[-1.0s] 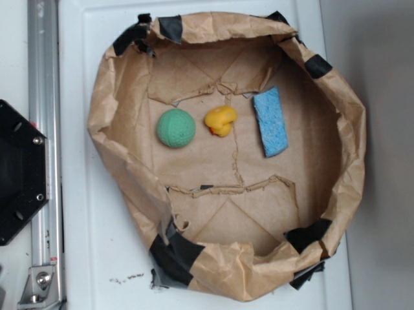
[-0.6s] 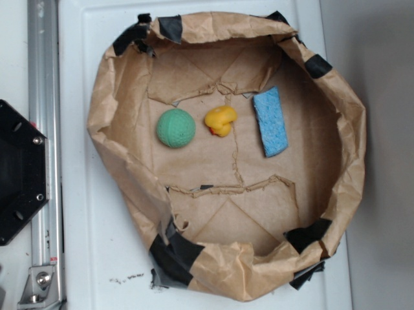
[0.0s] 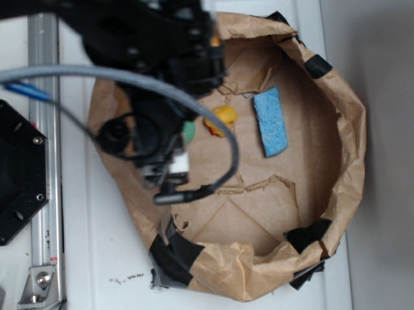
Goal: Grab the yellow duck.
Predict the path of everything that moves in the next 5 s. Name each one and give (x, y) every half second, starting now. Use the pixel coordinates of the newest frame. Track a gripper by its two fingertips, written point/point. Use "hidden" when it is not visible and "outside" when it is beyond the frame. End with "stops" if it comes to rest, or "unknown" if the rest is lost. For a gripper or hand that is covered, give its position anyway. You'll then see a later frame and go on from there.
yellow rubber duck: (221, 121) (221, 121) hidden (221, 120) (225, 116) (219, 112) hidden (220, 114) (219, 113) hidden hidden
black robot gripper: (173, 159)/(181, 100) (204, 150)/(211, 102) (215, 136)/(221, 94) (221, 129)/(226, 91) (235, 139)/(239, 98) (218, 139)/(226, 97) (216, 132)/(222, 94) (212, 126)/(219, 89) (214, 124)/(221, 90) (223, 124)/(229, 90) (229, 122)/(235, 89)

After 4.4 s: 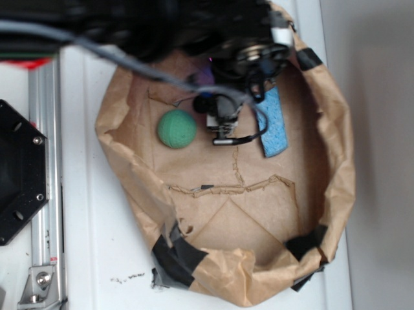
yellow rubber duck: hidden hidden (224, 108) (212, 106) (190, 103) (169, 99) (164, 100) (164, 102) (168, 101) (171, 101) (176, 77)
green ball: (177, 129) (177, 129) (177, 129) (169, 129) (157, 130) (145, 130) (142, 133) (141, 136) (147, 132) (144, 129) (168, 123)
black robot gripper: (222, 124)/(228, 90) (228, 123)/(233, 89) (233, 121)/(239, 88) (221, 121)/(228, 88) (197, 120)/(207, 89) (174, 120)/(185, 89) (169, 122)/(181, 90) (169, 125)/(181, 91) (173, 120)/(183, 92) (172, 120)/(181, 92) (182, 95)/(191, 68)

